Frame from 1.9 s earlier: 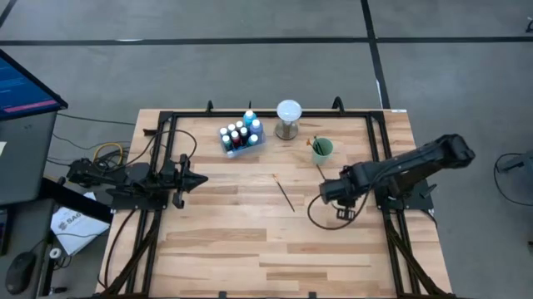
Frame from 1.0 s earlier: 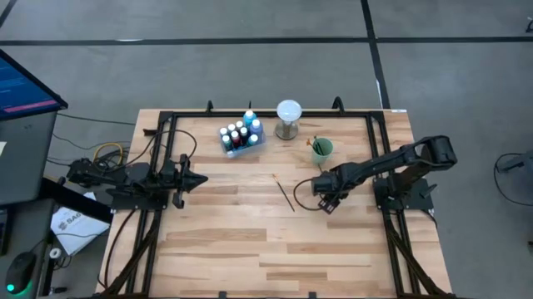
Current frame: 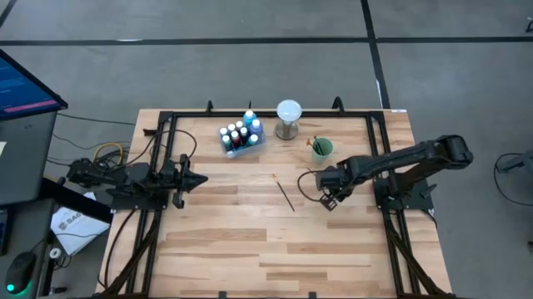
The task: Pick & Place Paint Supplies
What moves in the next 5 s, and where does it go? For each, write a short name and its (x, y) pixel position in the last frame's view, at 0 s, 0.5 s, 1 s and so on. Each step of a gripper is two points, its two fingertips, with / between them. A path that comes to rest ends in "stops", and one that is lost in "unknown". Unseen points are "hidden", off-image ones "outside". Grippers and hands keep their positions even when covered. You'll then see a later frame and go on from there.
thin dark paintbrush: (326, 180) (335, 176) (335, 164) (331, 158) (328, 151) (321, 149) (316, 149) stops
robot's right gripper: (336, 196)/(336, 196) (349, 200)/(349, 200) (349, 180)/(349, 180) (345, 165)/(345, 165) (339, 163)/(339, 163) (338, 159)/(339, 160) (333, 156)/(337, 157) (300, 178)/(303, 176) (266, 182)/(274, 177) (268, 178)/(275, 174) (268, 176)/(275, 172)

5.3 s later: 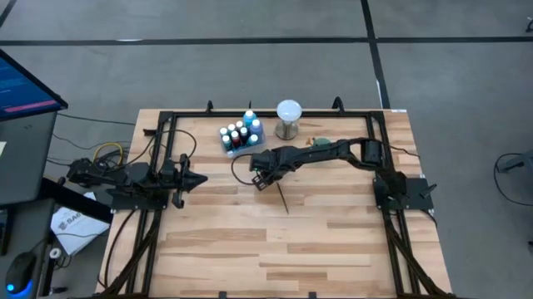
thin dark paintbrush: (281, 194) (288, 198) (289, 198) (289, 198) (288, 195) (290, 176) (314, 140) (323, 140) (321, 144) stops
robot's right gripper: (270, 180)/(275, 177) (274, 178)/(274, 178) (271, 176)/(273, 174) (273, 184)/(280, 178) (279, 184)/(279, 183) (271, 161)/(271, 161) (308, 109)/(308, 109) (320, 112)/(320, 112) (317, 117)/(320, 116) (316, 131)/(320, 122) (334, 142)/(336, 135)

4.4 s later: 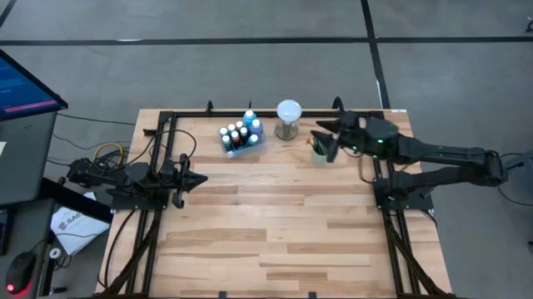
robot's right gripper: (311, 129)/(317, 121) (328, 141)/(331, 135) (352, 145)/(354, 139) (339, 156)/(340, 151) (334, 166)/(334, 163) stops

